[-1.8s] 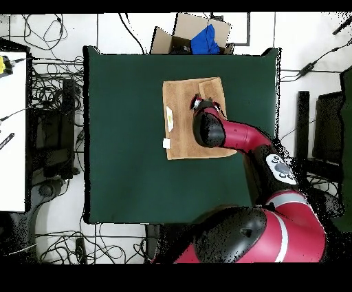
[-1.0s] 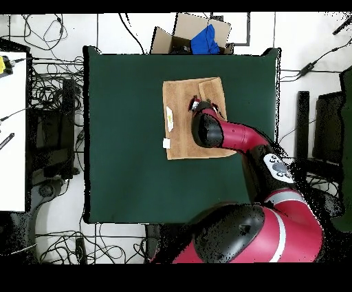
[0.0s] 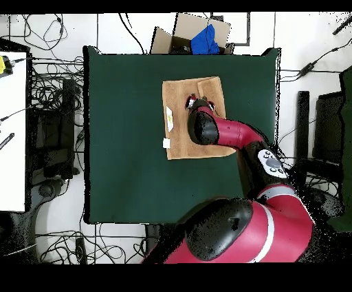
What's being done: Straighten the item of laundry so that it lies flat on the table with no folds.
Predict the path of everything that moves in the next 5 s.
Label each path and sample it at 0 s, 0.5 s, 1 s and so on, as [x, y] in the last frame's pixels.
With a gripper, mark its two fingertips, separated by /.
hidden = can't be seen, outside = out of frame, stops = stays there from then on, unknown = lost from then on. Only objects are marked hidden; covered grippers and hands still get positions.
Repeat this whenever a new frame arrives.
gripper: [194, 95]/[203, 97] [195, 94]/[195, 94] [194, 94]/[194, 94] [187, 92]/[196, 94] [187, 93]/[197, 95] [187, 92]/[197, 93] [189, 91]/[200, 92] [198, 87]/[208, 88] [201, 86]/[211, 87] [204, 88]/[214, 89] [204, 89]/[214, 90]

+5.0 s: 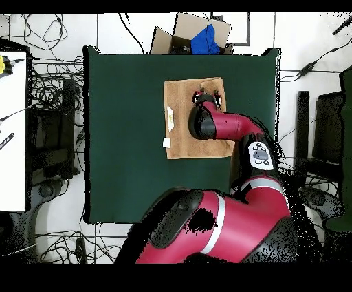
gripper: [204, 89]/[214, 90] [206, 90]/[216, 91] [208, 89]/[218, 90] [207, 84]/[217, 86] [202, 81]/[212, 83] [202, 81]/[212, 83] [203, 80]/[213, 82] [202, 81]/[212, 83] [200, 85]/[209, 87] [198, 87]/[208, 88] [201, 87]/[205, 88]

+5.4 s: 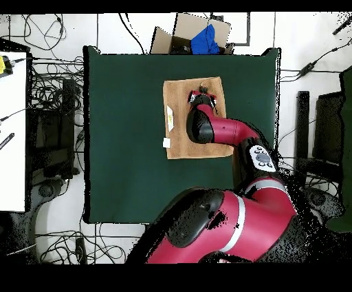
gripper: [203, 87]/[203, 87] [203, 87]/[203, 87] [203, 87]/[203, 87] [201, 88]/[201, 88] [196, 88]/[205, 89] [195, 88]/[205, 89] [196, 89]/[206, 90] [199, 96]/[209, 98] [203, 104]/[213, 105] [207, 111]/[217, 113] [212, 117]/[222, 118]

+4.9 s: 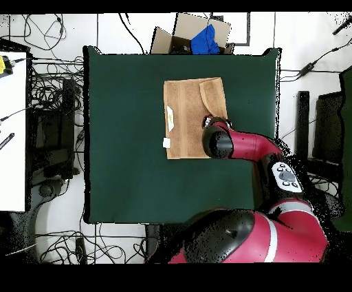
gripper: [212, 116]/[222, 118] [213, 118]/[221, 119] [217, 118]/[217, 118] [217, 118]/[217, 118] [218, 119]/[218, 119] [224, 121]/[224, 121] [229, 123]/[229, 123] [230, 121]/[230, 121] [231, 120]/[231, 120] stops

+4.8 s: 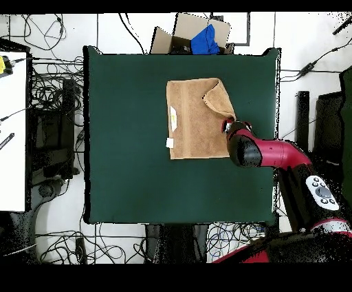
tan towel: [202, 120] [202, 120] [206, 118] [210, 115] stops
gripper: [233, 118]/[233, 118] [233, 117]/[233, 117] [235, 113]/[245, 114] [237, 108]/[247, 109] [239, 106]/[249, 106] [240, 105]/[251, 105] [240, 105]/[251, 105] [240, 106]/[250, 107] [239, 112]/[249, 112] [236, 113]/[246, 114] [234, 114]/[245, 114]

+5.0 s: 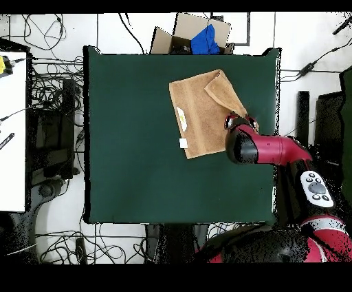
tan towel: [212, 114] [212, 114] [212, 114] [212, 114] [211, 115] [210, 116] [211, 118] [220, 125] [227, 129] [241, 135] [255, 142]
gripper: [234, 114]/[245, 114] [240, 116]/[240, 116] [240, 116]/[240, 116] [245, 116]/[245, 116] [248, 116]/[248, 116] [242, 120]/[242, 120] [244, 127]/[244, 127] [252, 134]/[252, 134] [259, 138]/[259, 138] [272, 145]/[272, 145] [288, 151]/[288, 151]

